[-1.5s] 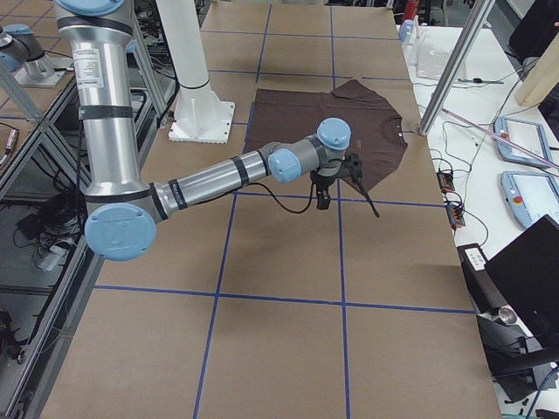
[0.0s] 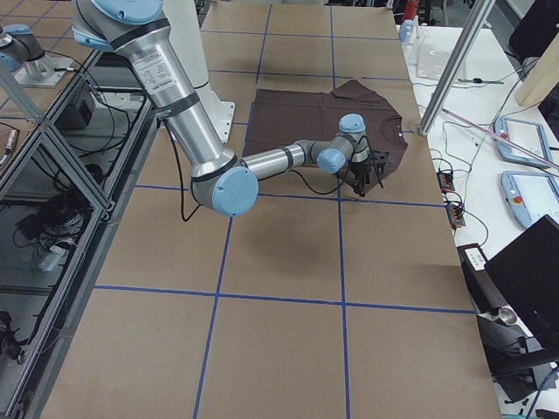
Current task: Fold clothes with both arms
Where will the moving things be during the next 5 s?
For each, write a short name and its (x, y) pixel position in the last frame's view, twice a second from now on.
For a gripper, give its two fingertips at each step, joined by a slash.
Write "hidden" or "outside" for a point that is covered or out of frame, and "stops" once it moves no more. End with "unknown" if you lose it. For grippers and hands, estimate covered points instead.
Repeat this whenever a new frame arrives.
robot's left gripper: outside outside outside outside outside outside outside outside outside (324, 7)/(319, 11) (334, 51)/(334, 59)
robot's right gripper: (367, 183)/(362, 196) (367, 185)/(363, 196) (365, 187)/(361, 198) (364, 191)/(362, 197) (364, 187)/(364, 187) (360, 164)/(360, 164) (364, 153)/(364, 153) (377, 154)/(376, 156) (379, 141)/(374, 153) (365, 133)/(359, 149) (351, 139)/(346, 157)

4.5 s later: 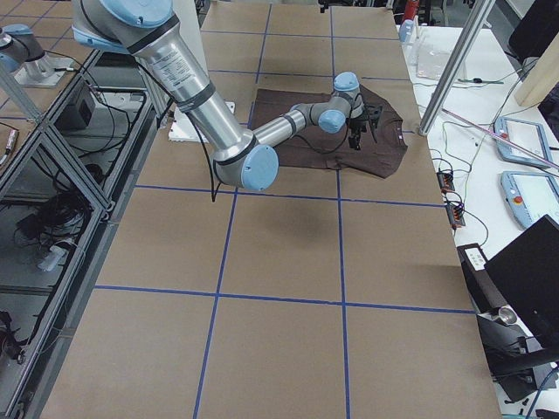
robot's left gripper: (325, 10)/(321, 14) (335, 54)/(335, 61) (351, 72)/(352, 80) (353, 76)/(354, 84) (353, 78)/(354, 85) (354, 82)/(354, 85) (357, 84)/(357, 84) (354, 92)/(354, 93) (358, 100)/(358, 100) (363, 99)/(363, 99) (361, 98)/(362, 100)
robot's right gripper: (364, 133)/(358, 150) (351, 139)/(345, 157) (346, 137)/(340, 156) (345, 137)/(340, 156) (345, 138)/(340, 157) (345, 138)/(340, 157) stops

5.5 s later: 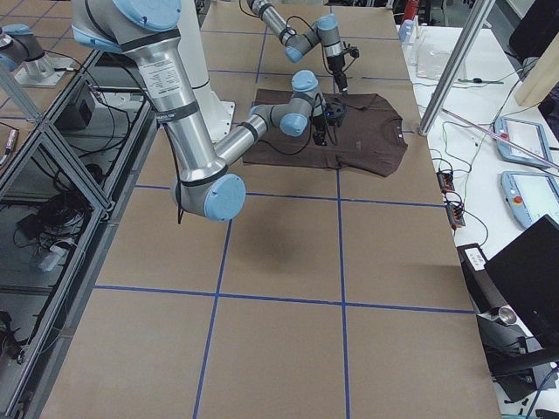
robot's left gripper: (340, 93)/(344, 97) (309, 89)/(312, 91) (302, 88)/(305, 90) (300, 88)/(304, 90) (300, 88)/(303, 90) (300, 88)/(303, 91) (300, 88)/(303, 90) (281, 91)/(284, 94) (257, 93)/(261, 97) (254, 89)/(258, 94) (255, 89)/(258, 94)
robot's right gripper: (331, 127)/(325, 145) (286, 119)/(276, 135) (259, 138)/(247, 151) (248, 147)/(239, 156) (248, 154)/(239, 163) (247, 159)/(242, 164) (245, 161)/(245, 161) (248, 153)/(248, 153) stops

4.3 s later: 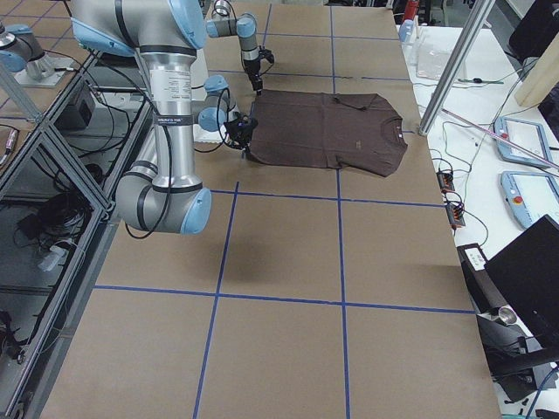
dark brown T-shirt: (325, 132) (325, 132) (325, 132) (324, 132) (321, 131) (317, 130) (317, 130) (320, 132) (327, 133) (336, 133) (340, 132)
robot's left gripper: (255, 91)/(258, 96) (254, 89)/(258, 94) (255, 89)/(258, 94) (256, 89)/(259, 93) (258, 90)/(258, 90) (255, 89)/(255, 89) (238, 82)/(238, 82) (264, 80)/(264, 80) (304, 83)/(304, 83) (331, 83)/(331, 83) (347, 83)/(347, 83)
robot's right gripper: (248, 152)/(248, 153) (248, 152)/(248, 153) (248, 153)/(248, 153) (248, 153)/(248, 153) (248, 152)/(248, 152) (244, 150)/(244, 151) (228, 141)/(228, 141) (260, 136)/(260, 137) (299, 141)/(298, 141) (332, 155)/(331, 155) (352, 160)/(351, 160)

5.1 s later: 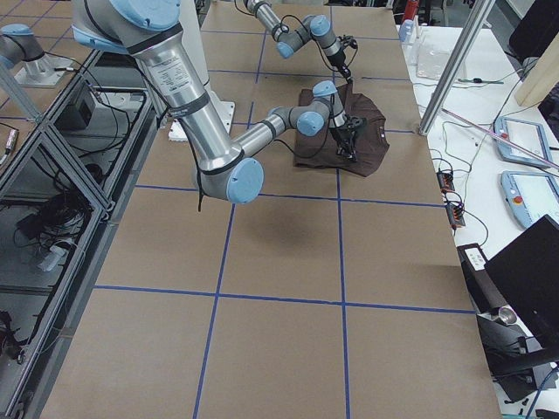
dark brown T-shirt: (341, 132) (342, 132) (342, 132) (342, 132) (342, 133) (342, 133) (342, 133) (342, 133) (341, 133) (335, 134) (287, 146)
robot's left gripper: (349, 83)/(349, 83) (355, 82)/(355, 82) (355, 85)/(355, 85) (356, 87)/(357, 88) (348, 80)/(349, 80) (342, 80)/(343, 81) (340, 77)/(342, 78) stops
robot's right gripper: (354, 161)/(354, 161) (363, 161)/(363, 161) (364, 164)/(364, 164) (362, 160)/(359, 164) (338, 148)/(334, 156) (304, 151)/(298, 161) (306, 159)/(299, 168) (306, 162)/(301, 169) (302, 163)/(301, 164) (287, 156)/(287, 156) (227, 149)/(227, 149)

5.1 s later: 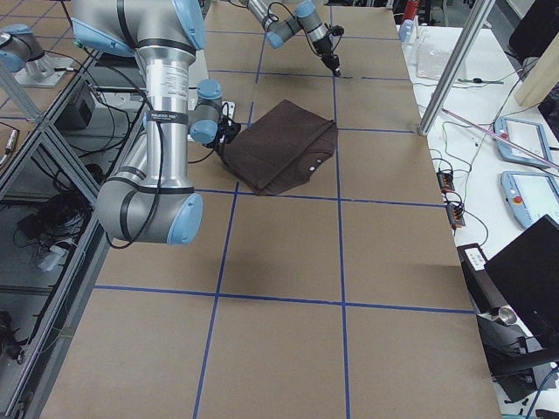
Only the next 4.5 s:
dark brown T-shirt: (279, 148) (270, 149) (263, 150) (263, 150) (263, 150) (264, 149) (269, 147) (273, 144) (290, 140) (310, 135)
robot's left gripper: (336, 77)/(338, 77) (318, 85)/(321, 85) (285, 95)/(287, 96) (268, 103)/(271, 105) (270, 104)/(273, 106) (272, 105)/(275, 107) (277, 104)/(277, 104) (290, 96)/(291, 96) (326, 90)/(327, 90) (363, 103)/(364, 103)
robot's right gripper: (216, 148)/(216, 149) (206, 145)/(200, 152) (259, 128)/(245, 144) (279, 125)/(265, 142) stops

